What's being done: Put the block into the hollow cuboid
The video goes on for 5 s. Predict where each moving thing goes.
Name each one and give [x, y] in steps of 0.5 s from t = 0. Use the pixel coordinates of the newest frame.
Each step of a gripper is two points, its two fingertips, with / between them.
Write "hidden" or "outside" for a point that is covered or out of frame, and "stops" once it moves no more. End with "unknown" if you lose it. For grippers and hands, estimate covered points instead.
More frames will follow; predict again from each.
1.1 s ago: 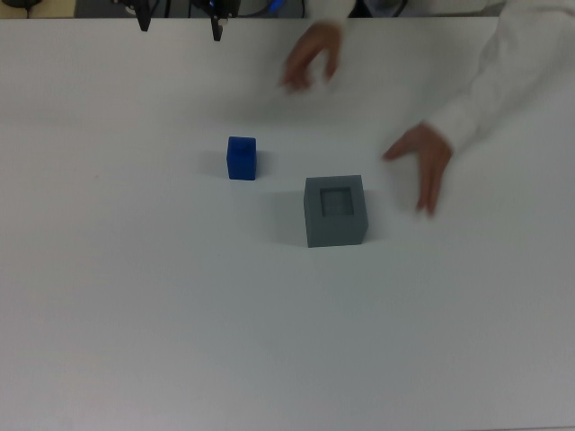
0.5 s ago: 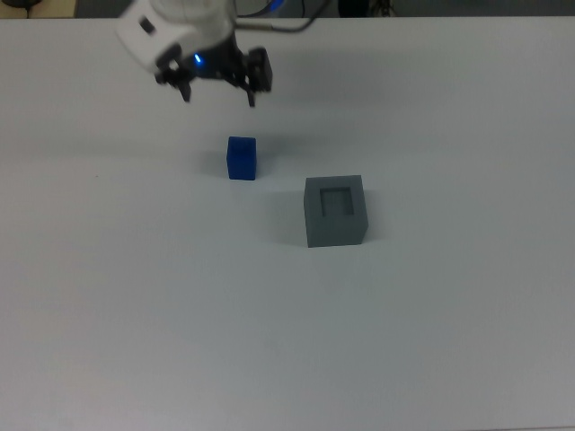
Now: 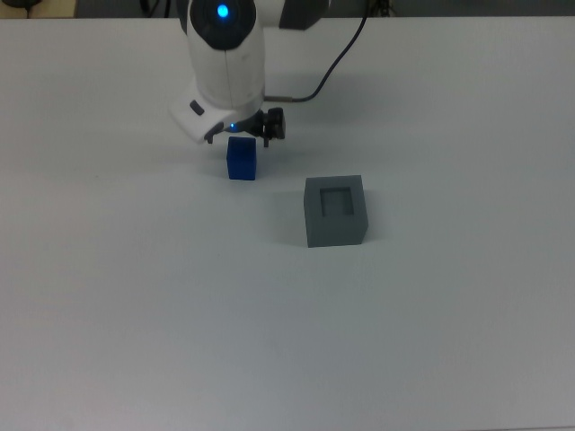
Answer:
blue block: [242, 158] [242, 158] [241, 154] [256, 152] [299, 169] [331, 186] [334, 189] [339, 189] stops
gripper: [215, 139]/[267, 141] [227, 158]/[263, 162] [231, 149]/[258, 152] [225, 139]/[256, 141] [298, 155]/[330, 153] [314, 175]/[345, 175] [319, 176]/[350, 178] [326, 175]/[357, 177] [326, 175]/[357, 176] [322, 176]/[355, 175] [303, 160]/[357, 161]

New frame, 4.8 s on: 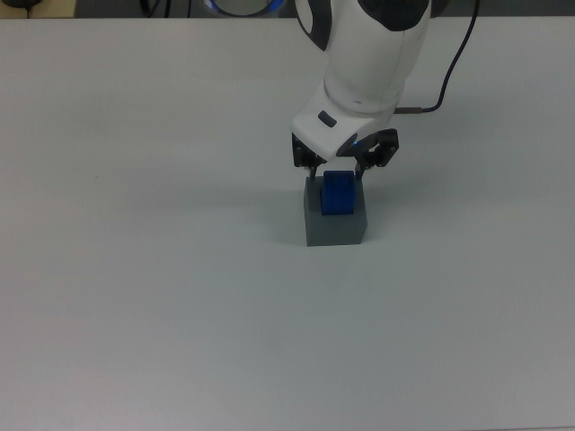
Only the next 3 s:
gripper: [316, 174]/[358, 174] [259, 95]/[324, 100] [184, 13]/[252, 22] [163, 20]/[231, 29] [147, 21]/[215, 30] stops

